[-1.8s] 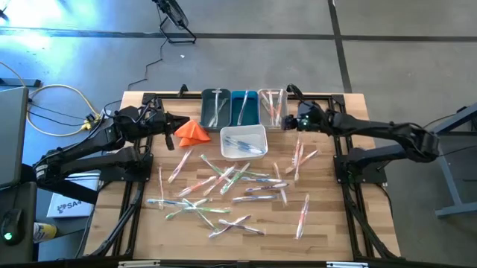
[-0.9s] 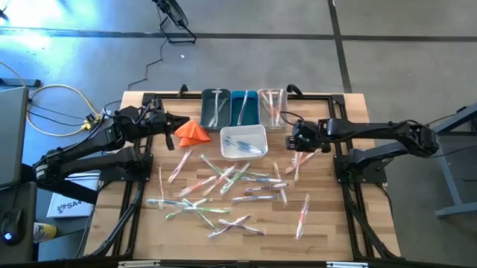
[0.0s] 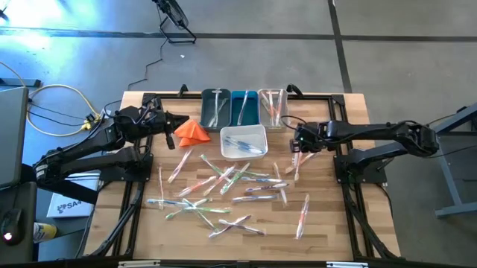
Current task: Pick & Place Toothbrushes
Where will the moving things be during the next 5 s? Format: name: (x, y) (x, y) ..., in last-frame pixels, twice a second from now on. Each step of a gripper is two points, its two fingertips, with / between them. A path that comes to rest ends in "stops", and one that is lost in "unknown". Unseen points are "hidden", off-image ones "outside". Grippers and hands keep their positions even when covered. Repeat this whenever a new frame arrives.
wrapped pink toothbrush: (299, 163) (299, 163) (298, 163) (303, 164) (302, 159) (294, 142) (291, 127) (274, 113) (272, 107) (271, 102) (270, 104)
robot's right gripper: (303, 148)/(306, 148) (300, 148)/(307, 149) (301, 151)/(305, 151) (303, 150)/(303, 150) (299, 145)/(300, 145) (291, 130)/(292, 130) (288, 111)/(289, 111) (276, 99)/(276, 99) (273, 89)/(273, 89) (270, 87)/(270, 87) (268, 92)/(268, 92)

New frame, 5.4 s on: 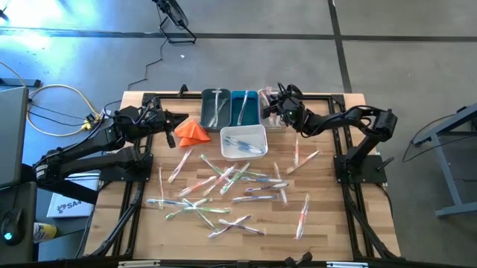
robot's right gripper: (267, 96)/(268, 96) (267, 98)/(269, 98) (267, 97)/(273, 95) (258, 100)/(263, 98) (265, 101)/(268, 99) (277, 107)/(280, 106) (275, 118)/(278, 117) (273, 138)/(274, 138) (278, 144)/(278, 144) (288, 141)/(289, 141) (295, 143)/(297, 142)

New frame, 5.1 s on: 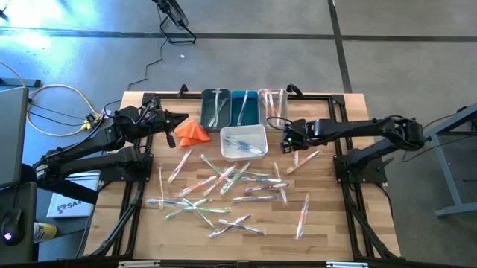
wrapped orange toothbrush: (297, 151) (297, 151) (297, 151) (297, 151) (297, 151) (297, 151) (296, 152) (296, 151) (294, 147) (294, 140) (284, 121)
robot's right gripper: (295, 143)/(298, 143) (294, 149)/(299, 148) (295, 151)/(299, 150) (295, 151)/(299, 150) (295, 150)/(299, 149) (298, 153)/(302, 153) (297, 152)/(298, 152) (297, 153)/(298, 153) (296, 146)/(296, 146) (294, 144)/(295, 144) (283, 123)/(284, 123)

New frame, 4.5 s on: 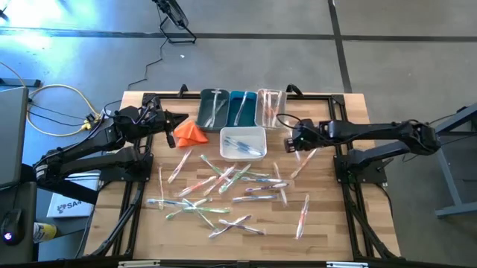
wrapped orange toothbrush: (294, 140) (284, 121) (277, 104) (274, 101) (273, 103) (271, 106) stops
robot's right gripper: (294, 144)/(295, 144) (283, 123)/(284, 123) (274, 105)/(275, 104) (277, 101)/(278, 100) (275, 105)/(276, 105) (272, 110)/(274, 109) (271, 109)/(275, 108) (267, 118)/(268, 117) (277, 137)/(278, 137) (279, 132)/(279, 132) (280, 127)/(280, 127)

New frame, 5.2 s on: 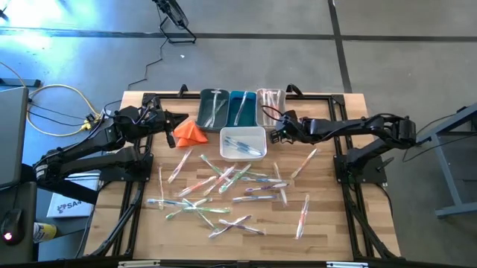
robot's right gripper: (280, 127)/(280, 127) (278, 130)/(279, 129) (284, 150)/(284, 150) (277, 161)/(277, 161) (267, 162)/(267, 162) (270, 167)/(270, 167) (272, 171)/(273, 168) (273, 180)/(274, 174) (273, 183)/(274, 177) (272, 186)/(273, 180) (273, 185)/(273, 182)

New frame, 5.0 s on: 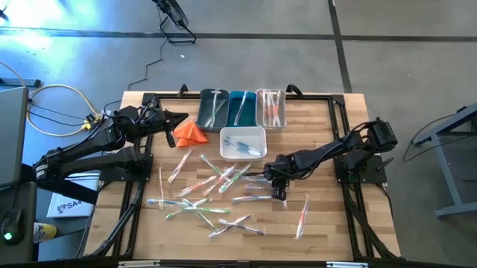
wrapped blue toothbrush: (262, 179) (259, 176) (254, 163) (244, 140) (239, 130) (236, 136) (240, 139) (242, 141) (243, 142) stops
robot's right gripper: (273, 185)/(273, 182) (272, 183)/(272, 181) (267, 169)/(267, 168) (255, 148)/(256, 146) (250, 139)/(251, 138) (248, 146)/(249, 144) (252, 148)/(252, 146) (255, 147)/(255, 145) (254, 148)/(255, 147) (253, 150)/(255, 145) (252, 147)/(254, 142)

